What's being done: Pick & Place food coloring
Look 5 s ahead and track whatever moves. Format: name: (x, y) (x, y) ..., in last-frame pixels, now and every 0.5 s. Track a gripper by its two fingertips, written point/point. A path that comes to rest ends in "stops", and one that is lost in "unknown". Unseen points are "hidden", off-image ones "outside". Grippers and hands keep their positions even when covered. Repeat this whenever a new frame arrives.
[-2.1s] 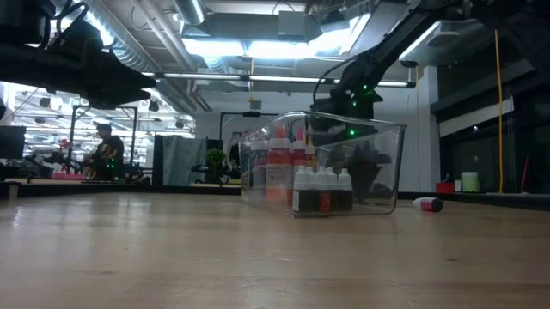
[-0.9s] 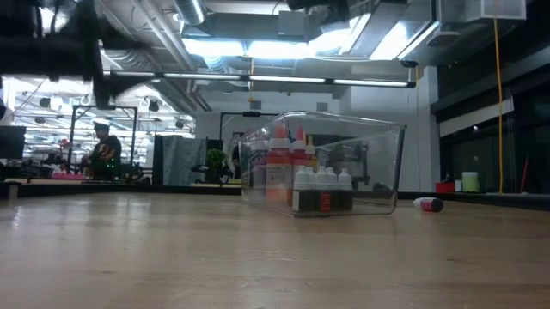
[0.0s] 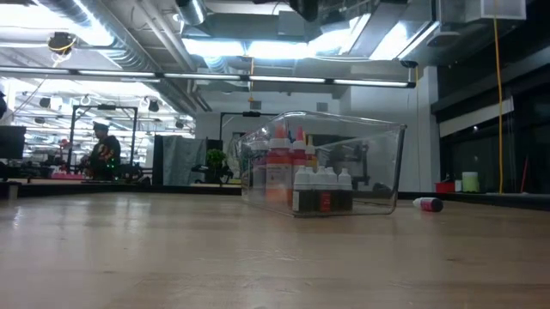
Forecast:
robot's left gripper: outside outside outside outside outside (274, 41)/(274, 35) (278, 94)/(279, 91) (287, 126)/(288, 124) (290, 150)/(292, 149) (289, 172)/(290, 172) (283, 179)/(285, 179)
robot's right gripper: outside outside outside outside outside/(301, 18) outside outside outside outside outside outside

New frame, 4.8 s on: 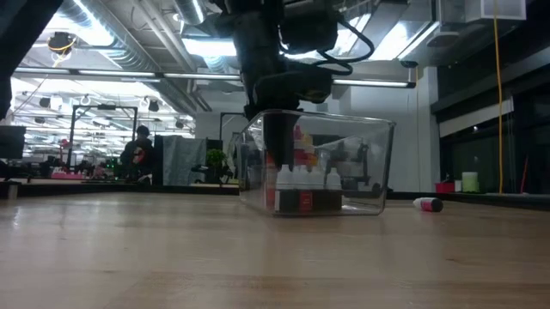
small food coloring bottle with magenta label: (429, 204) (429, 204) (429, 204) (429, 204) (429, 204) (429, 204) (429, 204) (429, 204) (422, 192) (412, 173) hidden
robot's left gripper: (287, 173)/(289, 172) (283, 183)/(284, 183) (286, 167)/(291, 164) (311, 81)/(325, 57) outside outside outside outside outside outside outside
robot's right gripper: outside outside outside (389, 13)/(410, 25) (393, 92)/(420, 96) (407, 160)/(436, 165) (413, 194)/(442, 198) (408, 213)/(437, 215) (425, 215)/(440, 215) (385, 140)/(392, 142) (331, 23)/(334, 28)

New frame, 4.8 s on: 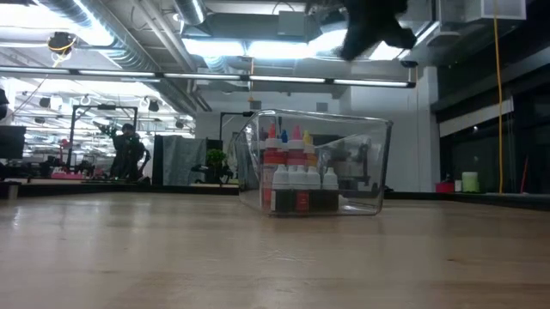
small food coloring bottle with magenta label: hidden hidden hidden hidden hidden hidden hidden hidden (295, 47) (314, 119) (333, 191)
robot's left gripper: outside outside outside outside outside outside outside outside (298, 48)/(300, 43) (323, 90)/(323, 90) (327, 86)/(327, 86)
robot's right gripper: (346, 63)/(350, 67) outside outside outside outside outside outside outside outside outside outside

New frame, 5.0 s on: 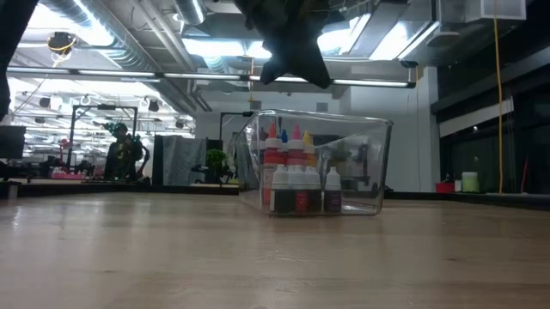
robot's left gripper: (327, 86)/(327, 86) (359, 33)/(360, 31) (319, 41)/(323, 19) (278, 49)/(281, 18) (268, 43)/(269, 15) (262, 47)/(262, 20) (258, 49)/(257, 22) stops
robot's right gripper: outside outside (354, 10)/(368, 27) (373, 44)/(397, 61) (423, 58)/(459, 78) (485, 75)/(532, 98) outside outside outside outside outside

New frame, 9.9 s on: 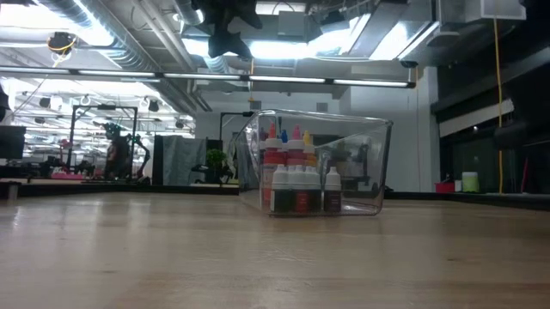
robot's left gripper: (252, 57)/(260, 30) (247, 58)/(252, 31) (235, 19)/outside outside outside outside outside outside outside outside outside

